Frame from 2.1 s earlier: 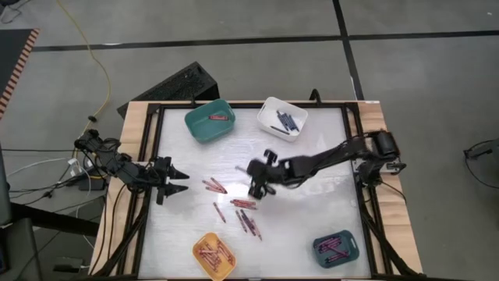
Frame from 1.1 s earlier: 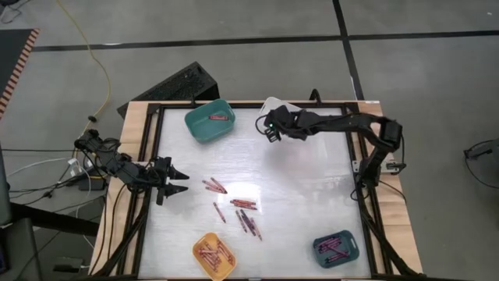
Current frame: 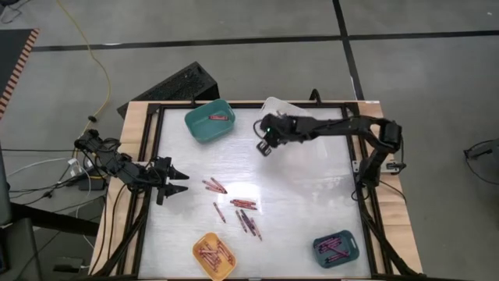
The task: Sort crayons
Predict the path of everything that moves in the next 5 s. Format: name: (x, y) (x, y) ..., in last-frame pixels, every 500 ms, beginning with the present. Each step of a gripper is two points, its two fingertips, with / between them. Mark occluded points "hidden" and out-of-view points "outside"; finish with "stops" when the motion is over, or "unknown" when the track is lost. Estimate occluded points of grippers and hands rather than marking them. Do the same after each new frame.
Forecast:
red crayon: (245, 201) (245, 201) (245, 201) (245, 201) (245, 201) (244, 199) (242, 194) (241, 189) (239, 184) hidden (218, 113)
robot's right gripper: (266, 138)/(269, 135) (253, 186)/(254, 182) (249, 205)/(249, 200) (248, 203)/(249, 199) (252, 203)/(252, 199) (252, 199)/(253, 195) (252, 195)/(252, 191) (253, 192)/(253, 192) (245, 185)/(245, 185) (229, 153)/(229, 152) (225, 120)/(225, 120)

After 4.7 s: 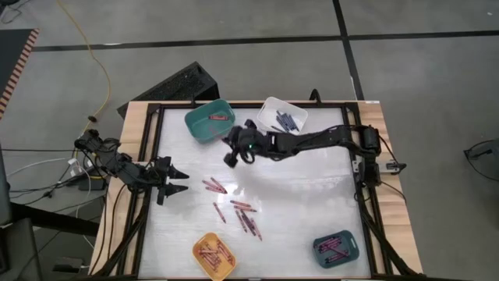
robot's right gripper: (225, 139)/(225, 139) (224, 118)/(224, 118) (218, 120)/(218, 120) (222, 122)/(222, 122) (229, 121)/(230, 120) (229, 120)/(232, 117) (263, 151)/(264, 147) (273, 185)/(273, 180) (274, 190)/(274, 185) stops

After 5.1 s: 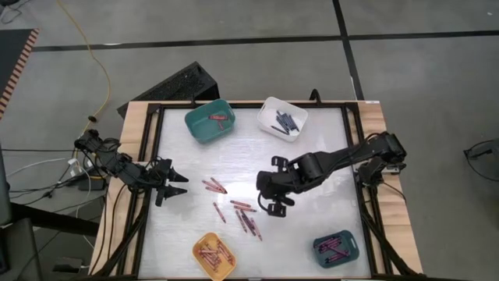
red crayon: (241, 204) (241, 204) (241, 204) (241, 204) (241, 204) (241, 204) (241, 203) (241, 202) (240, 198) (239, 191) (228, 172)
robot's right gripper: (266, 192)/(267, 187) (249, 198)/(249, 194) (246, 195)/(247, 191) (238, 197)/(239, 193) (242, 205)/(243, 200) (243, 204)/(244, 200) (243, 204)/(244, 200) (245, 205)/(246, 201) (249, 199)/(249, 199) (245, 196)/(246, 195) (233, 176)/(233, 176)

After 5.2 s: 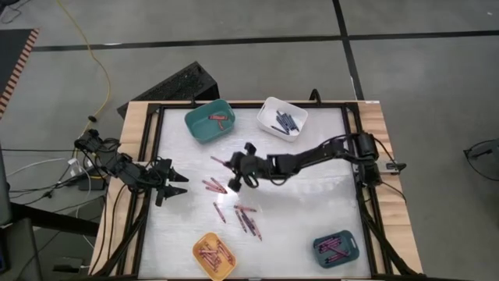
red crayon: (221, 162) (221, 128) (219, 121) stops
robot's right gripper: (226, 162)/(226, 162) (225, 130)/(225, 130) (221, 121)/(221, 120) (222, 121)/(225, 118) (215, 150)/(217, 145) (216, 179)/(218, 174) (216, 181)/(218, 176) (216, 183)/(218, 178) (217, 185)/(219, 180) (218, 184)/(220, 181) (220, 182)/(220, 182)

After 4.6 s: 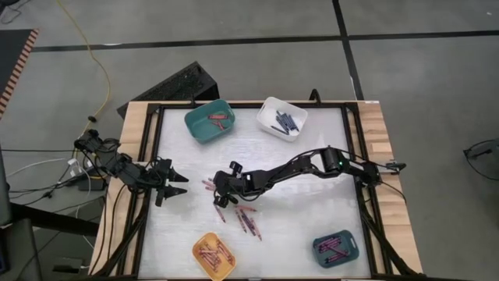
red crayon: (217, 185) (217, 184) (214, 174) (211, 160) (207, 141) (214, 126) (217, 122) stops
robot's right gripper: (220, 184)/(221, 182) (220, 182)/(220, 182) (219, 178)/(219, 178) (213, 161)/(213, 161) (206, 138)/(206, 138) (213, 120)/(213, 120) (221, 119)/(221, 119) (220, 119)/(222, 117) (213, 128)/(217, 124) (217, 176)/(217, 170) (252, 191)/(252, 184)

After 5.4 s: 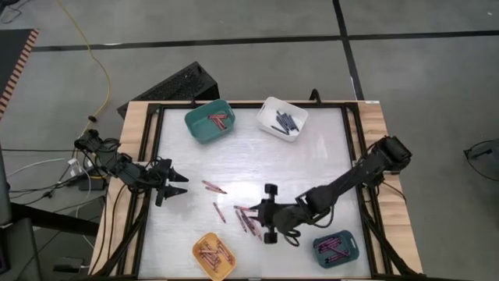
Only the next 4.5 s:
red crayon: (245, 208) (245, 208) (245, 208) (245, 208) (245, 206) (240, 197) (230, 173) (221, 149) (221, 131) (225, 122)
robot's right gripper: (249, 214)/(249, 207) (247, 214)/(248, 208) (248, 211)/(249, 206) (250, 208)/(251, 204) (250, 204)/(250, 203) (244, 197)/(244, 197) (226, 183)/(226, 183) (217, 152)/(217, 152) (223, 128)/(223, 128) (230, 122)/(230, 122)

